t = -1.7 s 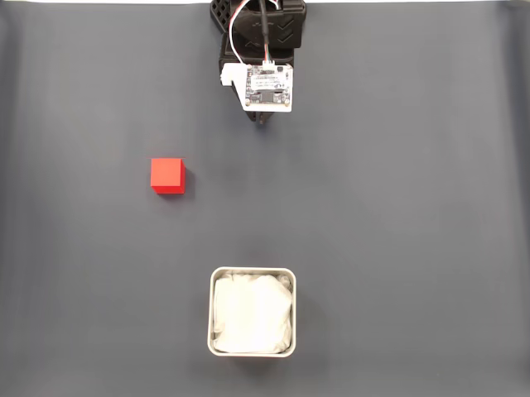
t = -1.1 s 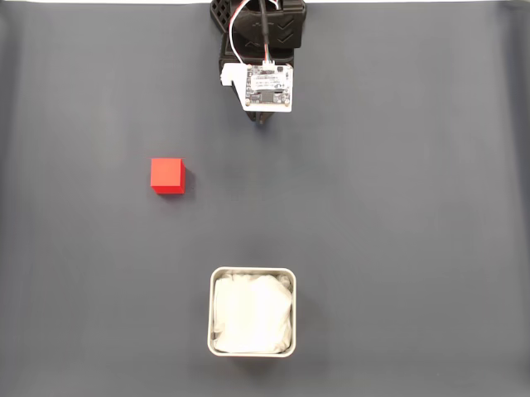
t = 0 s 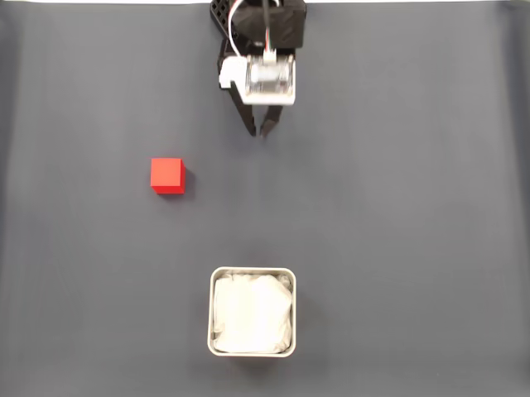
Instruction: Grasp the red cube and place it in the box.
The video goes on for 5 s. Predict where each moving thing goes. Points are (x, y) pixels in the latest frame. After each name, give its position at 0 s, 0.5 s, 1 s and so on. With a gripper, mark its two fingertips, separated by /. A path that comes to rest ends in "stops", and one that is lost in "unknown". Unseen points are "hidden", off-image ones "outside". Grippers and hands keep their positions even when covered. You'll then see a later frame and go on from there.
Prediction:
black robot gripper: (253, 135)/(263, 136) (220, 130)/(231, 133) (186, 125)/(199, 130) (164, 121)/(179, 129) (144, 117)/(162, 129) (145, 129)/(184, 150) (138, 141)/(191, 165) (134, 151)/(194, 176) (135, 155)/(199, 180) (138, 158)/(202, 183) (138, 163)/(203, 187)

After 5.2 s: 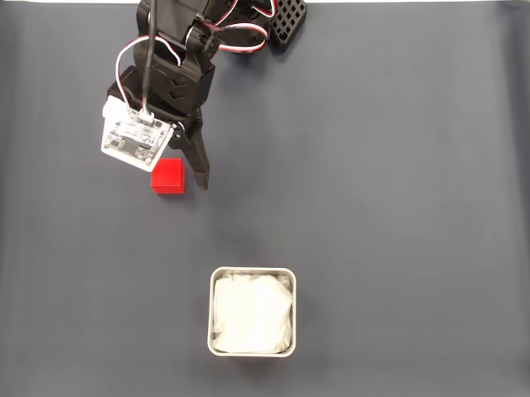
red cube: (167, 175) (167, 175) (167, 175) (167, 175) (169, 176) (173, 176) (174, 176) (174, 176) (173, 176) (173, 184) (189, 201)
black robot gripper: (137, 165)/(204, 189) (137, 170)/(204, 194) (141, 173)/(207, 195) (145, 174)/(211, 194) (150, 175)/(216, 193) (156, 177)/(223, 193) (157, 178)/(212, 193) (158, 179)/(194, 192) (157, 179)/(189, 192) (157, 187)/(193, 199) (171, 204)/(211, 214)

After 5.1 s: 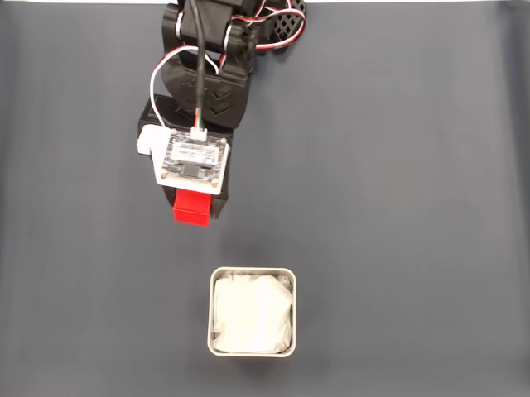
red cube: (193, 204) (218, 218) (229, 244) (239, 270) (250, 296) (255, 304) (255, 309) (256, 315) (255, 324) (247, 313) (247, 313)
black robot gripper: (174, 208)/(214, 218) (196, 224)/(242, 232) (207, 250)/(253, 257) (217, 275)/(264, 282) (228, 300)/(275, 307) (233, 309)/(279, 316) (234, 312)/(279, 320) (234, 317)/(288, 321) (234, 323)/(330, 312) (234, 325)/(347, 310) (234, 309)/(326, 297)

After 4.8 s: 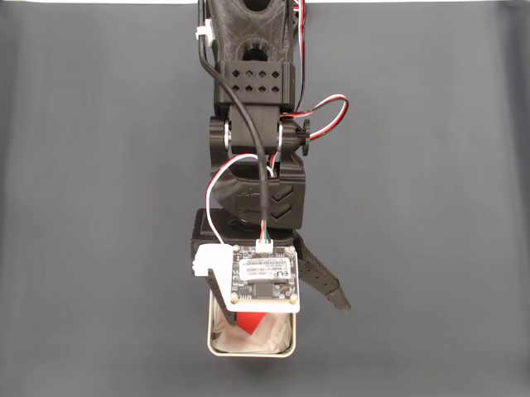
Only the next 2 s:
black robot gripper: (234, 326)/(348, 310) (234, 283)/(292, 278) (238, 223)/(251, 225) (246, 151)/(255, 153) (250, 124)/(257, 126)

